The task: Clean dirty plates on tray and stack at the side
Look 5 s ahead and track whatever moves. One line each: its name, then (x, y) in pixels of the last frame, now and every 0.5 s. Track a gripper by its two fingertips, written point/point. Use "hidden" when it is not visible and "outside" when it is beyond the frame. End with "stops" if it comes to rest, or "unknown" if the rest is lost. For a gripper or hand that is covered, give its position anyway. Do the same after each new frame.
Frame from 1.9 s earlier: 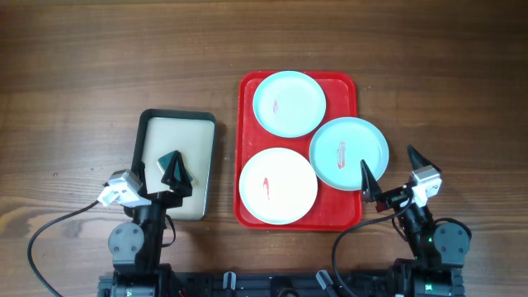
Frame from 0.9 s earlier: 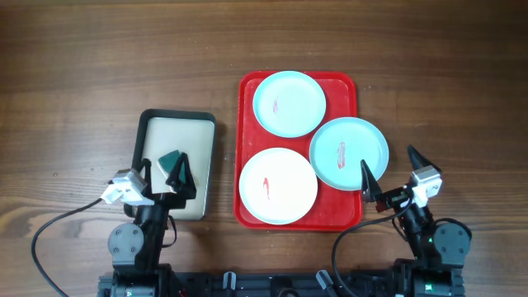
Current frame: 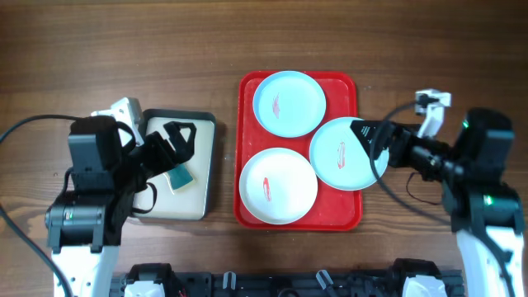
white plate: (278, 186) (278, 186) (278, 186) (278, 186) (276, 184) (274, 179) (274, 173) (274, 172) (272, 168) stops
green and yellow sponge: (177, 176) (177, 176) (181, 175) (184, 175) (188, 169) (214, 157) (251, 160) (250, 172) (248, 165) (250, 165) (260, 177)
robot's left gripper: (156, 143)/(193, 127) (163, 172)/(178, 163) (172, 178)/(186, 169) (192, 182)/(192, 182) (187, 163)/(187, 163) (211, 155)/(211, 155) (267, 178)/(267, 178) (242, 177)/(242, 177) (285, 170)/(285, 170) (254, 166)/(254, 166) (279, 187)/(279, 187)
robot's right gripper: (353, 125)/(378, 128) (316, 169)/(350, 173) (318, 166)/(352, 171) (319, 171)/(344, 174) (308, 191)/(322, 191) (309, 177)/(310, 177) stops

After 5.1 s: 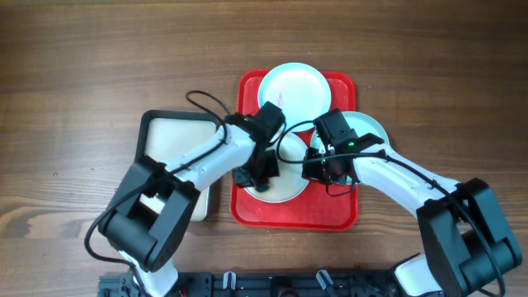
white plate: (273, 166) (274, 167) (287, 165) (295, 155) (278, 151) (280, 134) (280, 135) (286, 137) (291, 138) (321, 131) (391, 113)
green and yellow sponge: (262, 179) (218, 157) (195, 169) (182, 175) stops
robot's left gripper: (263, 184)/(263, 184) (220, 155)/(220, 155) (174, 168)/(183, 163) (155, 154)/(196, 137) stops
robot's right gripper: (309, 174)/(309, 174) (303, 172)/(312, 173) (318, 165)/(318, 165) (337, 144)/(338, 144) (312, 145)/(312, 144) (310, 131)/(311, 131) (312, 129)/(312, 129) (296, 131)/(296, 131) (298, 129)/(298, 129) (326, 135)/(326, 135) (369, 122)/(369, 122)

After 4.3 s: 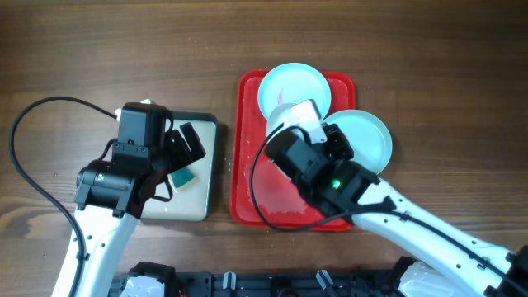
white plate: (294, 139) (363, 120) (419, 110) (421, 130) (423, 138) stops
mint green plate: (352, 146) (352, 146) (352, 146) (352, 146) (351, 147) (328, 161) (296, 181) stops
light blue plate: (295, 97) (295, 97) (295, 97) (295, 97) (287, 95) (280, 92) stops
green and yellow sponge: (181, 177) (181, 177) (181, 177) (181, 177) (181, 177) (181, 177) (182, 176) (184, 174) (185, 174) (186, 177) (204, 163)
robot's left gripper: (154, 155)/(195, 137) (154, 155)/(195, 137) (154, 155)/(195, 137) (154, 155)/(195, 138) (154, 155)/(195, 138) (154, 155)/(195, 137) (162, 158)/(191, 144) (188, 178)/(189, 178) (173, 158)/(178, 156) (178, 165)/(192, 161) (170, 175)/(199, 165)
robot's right gripper: (324, 126)/(324, 126) (327, 136)/(327, 136) (478, 142)/(478, 143) (447, 145)/(457, 162) (382, 135)/(392, 138) (357, 159)/(358, 159) (331, 159)/(342, 159) (333, 162)/(344, 163) (333, 162)/(343, 163) (333, 162)/(343, 163) (334, 167)/(345, 168)

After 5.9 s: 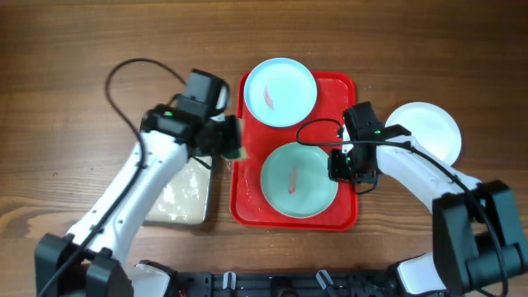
mint green plate: (299, 180) (295, 171) (295, 167) (294, 167) (293, 167) (310, 155) (287, 148) (279, 144) (272, 142) (292, 137) (354, 136)
green and yellow sponge: (236, 139) (295, 172) (307, 163) (246, 159) (186, 166) (189, 181) stops
robot's left gripper: (235, 140)/(235, 140) (296, 167)/(296, 167) (310, 165)/(310, 165) (263, 164)/(263, 164) (184, 157)/(184, 157) (159, 165)/(200, 151) stops
robot's right gripper: (333, 176)/(335, 176) (330, 172)/(331, 172) (330, 172)/(330, 172) (328, 173)/(329, 173) (328, 168)/(328, 168) (351, 151)/(351, 151) (320, 136)/(320, 136) (305, 139)/(305, 139) (299, 135)/(300, 134) (302, 130)/(303, 130) (337, 129)/(337, 129)

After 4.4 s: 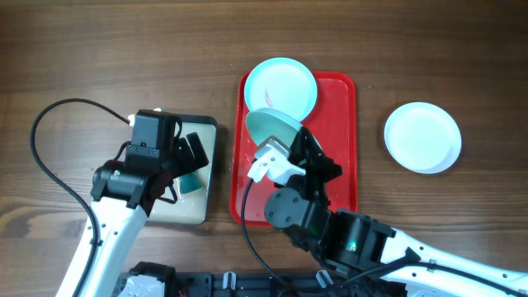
mint green plate: (280, 137) (342, 137) (404, 136) (423, 137) stops
light blue plate: (280, 92) (280, 92) (280, 92) (280, 92) (284, 100) (290, 140) (291, 153) stops
robot's left gripper: (157, 161)/(198, 147) (157, 161)/(198, 147) (157, 161)/(198, 147) (157, 162)/(198, 147) (157, 162)/(198, 148) (157, 161)/(198, 147) (176, 171)/(199, 160) (170, 173)/(200, 162) (191, 194)/(193, 193) (186, 184)/(187, 183) (186, 185)/(186, 185)
robot's right gripper: (304, 129)/(304, 129) (330, 129)/(330, 129) (444, 146)/(444, 146) (381, 113)/(396, 118) (315, 95)/(319, 95) (336, 144)/(336, 144) (328, 137)/(342, 137) (330, 142)/(344, 142) stops

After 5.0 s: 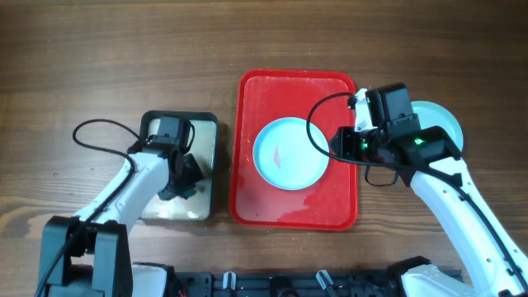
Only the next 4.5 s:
light blue plate: (291, 153) (291, 153) (288, 147) (288, 144) (285, 146) (285, 147) (298, 142) (294, 142) (287, 138) (286, 128)
green and yellow sponge: (187, 186) (229, 137) (285, 153) (284, 140) (266, 140) (213, 146) (188, 166) (182, 175) stops
robot's left gripper: (186, 185)/(186, 185) (203, 140)/(203, 140) (287, 151)/(287, 151) (271, 136)/(271, 136) (260, 140)/(260, 140) (227, 140)/(227, 140) (171, 167)/(197, 154) (169, 161)/(206, 143) stops
robot's right gripper: (332, 144)/(343, 144) (323, 140)/(334, 141) (322, 148)/(323, 148) (321, 148)/(322, 148) (322, 148)/(322, 148) (319, 148)/(322, 149) (339, 136)/(339, 136) (329, 132)/(329, 132) (325, 131)/(325, 130) (310, 120)/(310, 120)

